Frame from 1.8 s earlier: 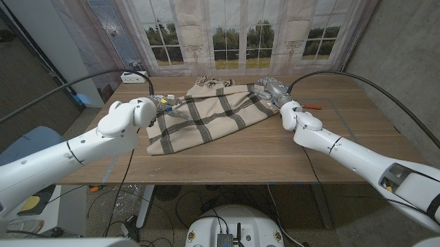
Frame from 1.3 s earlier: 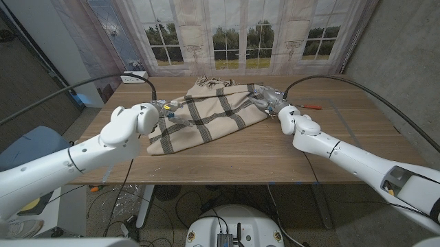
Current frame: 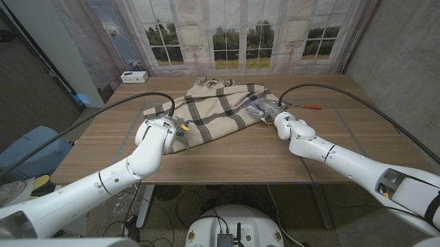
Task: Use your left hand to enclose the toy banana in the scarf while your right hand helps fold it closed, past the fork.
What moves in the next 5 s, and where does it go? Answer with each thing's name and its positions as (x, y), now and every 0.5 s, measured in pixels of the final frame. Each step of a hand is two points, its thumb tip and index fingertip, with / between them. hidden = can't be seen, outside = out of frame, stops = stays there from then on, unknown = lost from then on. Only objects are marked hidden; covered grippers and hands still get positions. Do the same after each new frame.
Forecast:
beige plaid scarf: (208, 115) (208, 115) (208, 113) (206, 113) (203, 112) (204, 108) (206, 104) (211, 100) (217, 98) (221, 98) (223, 99)
left robot hand: (188, 146)/(194, 124) (183, 149)/(195, 129) (181, 144)/(194, 131) (178, 137)/(188, 128) (175, 128)/(180, 120) (175, 116)/(181, 108) (175, 104)/(182, 95) (183, 85)/(193, 74) (196, 75)/(205, 64) (208, 74)/(218, 64) (223, 75)/(234, 67)
right robot hand: (246, 110)/(251, 103) (246, 110)/(251, 103) (245, 110)/(250, 103) (244, 112)/(248, 104) (243, 115)/(246, 106) (243, 116)/(245, 107) (242, 117)/(244, 107) (243, 118)/(245, 108) stops

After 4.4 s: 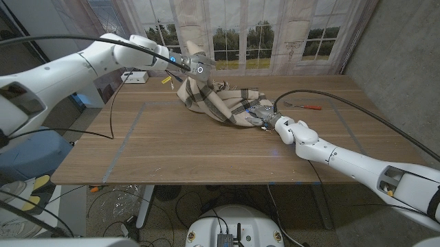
beige plaid scarf: (220, 98) (223, 99) (225, 100) (228, 101) (230, 102) (233, 104) (235, 107) (239, 109) stops
left robot hand: (206, 74)/(215, 63) (220, 75)/(231, 67) (235, 76)/(246, 70) (246, 78)/(257, 71) (254, 79)/(265, 70) (262, 78)/(272, 68) (267, 67)/(278, 60) (265, 59)/(274, 48) (256, 58)/(260, 41) (245, 62)/(255, 48) (235, 60)/(242, 43)
right robot hand: (245, 119)/(247, 110) (246, 119)/(247, 110) (246, 120)/(246, 111) (246, 120)/(246, 111) (246, 120)/(246, 111) (246, 120)/(246, 111) (248, 121)/(248, 113) (254, 121)/(254, 112) (263, 112)/(265, 99) (271, 104)/(275, 90) (269, 97)/(276, 85)

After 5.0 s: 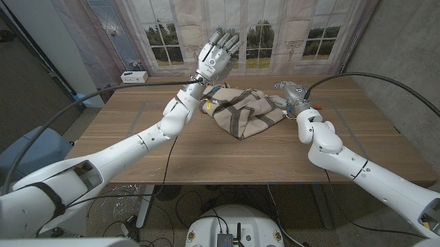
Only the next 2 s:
left robot hand: (235, 60)/(242, 43) (226, 57)/(227, 37) (216, 58)/(213, 42) (207, 61)/(203, 49) (197, 65)/(196, 57)
right robot hand: (269, 97)/(276, 85) (269, 94)/(273, 82) (267, 93)/(271, 83) (265, 91)/(269, 82) (264, 87)/(269, 81)

